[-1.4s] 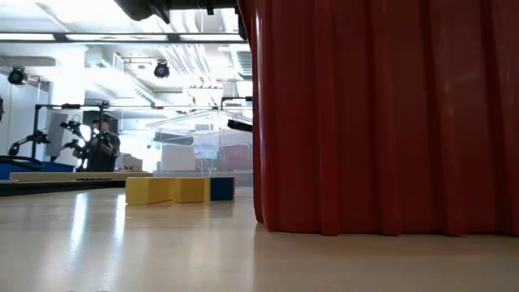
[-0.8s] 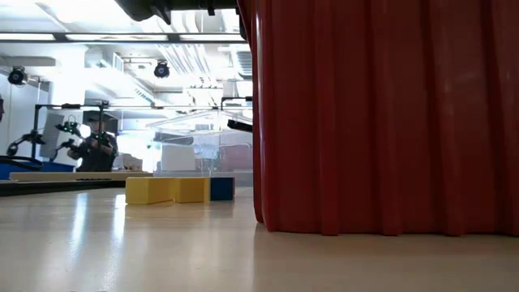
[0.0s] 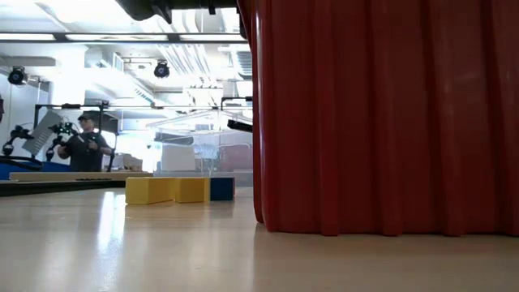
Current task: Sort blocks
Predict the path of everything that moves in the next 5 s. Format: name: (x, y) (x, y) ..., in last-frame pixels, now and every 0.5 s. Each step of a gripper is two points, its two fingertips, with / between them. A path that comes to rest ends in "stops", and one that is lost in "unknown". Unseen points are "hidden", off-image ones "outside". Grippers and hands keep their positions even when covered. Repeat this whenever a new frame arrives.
black robot gripper: outside outside outside outside outside (273, 17)/(269, 22) (225, 19)/(223, 23) (200, 75)/(202, 87) (210, 116)/(213, 122) (220, 158)/(224, 157) (225, 183)/(227, 179)

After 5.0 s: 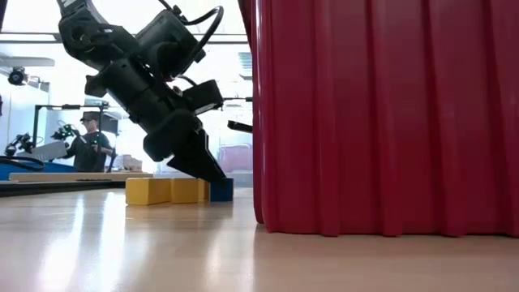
blue block: (221, 190) (226, 190) (225, 190) (225, 190) (227, 190) (230, 190) (228, 185) (201, 150) (202, 63) (213, 38) hidden
yellow block: (148, 191) (106, 191) stops
yellow block: (186, 191) (149, 188) (144, 187) stops
yellow block: (213, 188) (190, 187) stops
black robot gripper: (225, 183)/(227, 179) (219, 199)/(221, 192) (217, 201)/(219, 194) (227, 194)/(228, 189) (232, 190)/(232, 186) (236, 192)/(236, 188) (232, 198)/(231, 191) (205, 162)/(204, 157) (210, 71)/(206, 76) (227, 44)/(222, 48) (249, 35)/(244, 39)

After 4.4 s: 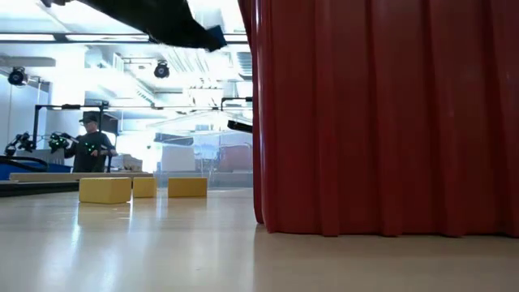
black robot gripper: (223, 45)/(218, 49) (245, 36)/(240, 40) (266, 27)/(262, 32) (284, 20)/(279, 24) (284, 19)/(279, 24) (283, 24)/(278, 28) (280, 28)/(275, 32) (273, 32)/(268, 35) (265, 36)/(260, 39) (259, 41)/(255, 42) (230, 54)/(226, 55)

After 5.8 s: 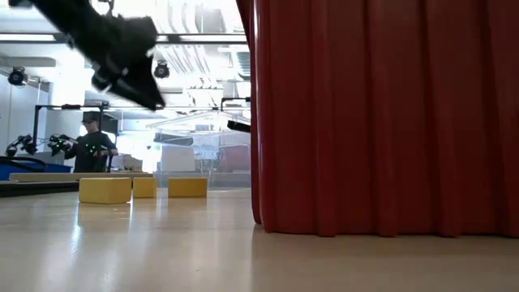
yellow block: (144, 187) (144, 187) (144, 187) (147, 188) (169, 148) hidden hidden hidden hidden hidden hidden
black robot gripper: (165, 105)/(156, 111) (160, 149)/(152, 151) (159, 182)/(152, 178) (155, 197)/(151, 191) (176, 157)/(172, 152) outside outside outside outside outside outside

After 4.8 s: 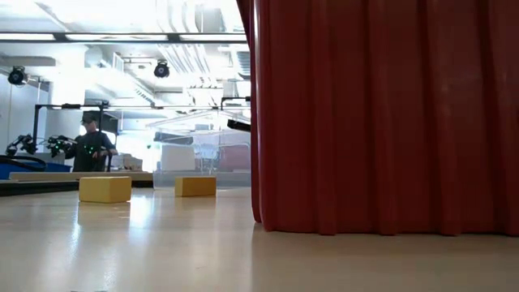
black robot gripper: outside outside outside (272, 10)/(267, 13) (250, 19)/(246, 22) (215, 34)/(212, 37) (197, 71)/(193, 76) (184, 115)/(179, 121) (186, 149)/(180, 153) (200, 178)/(193, 177) (208, 195)/(200, 191)

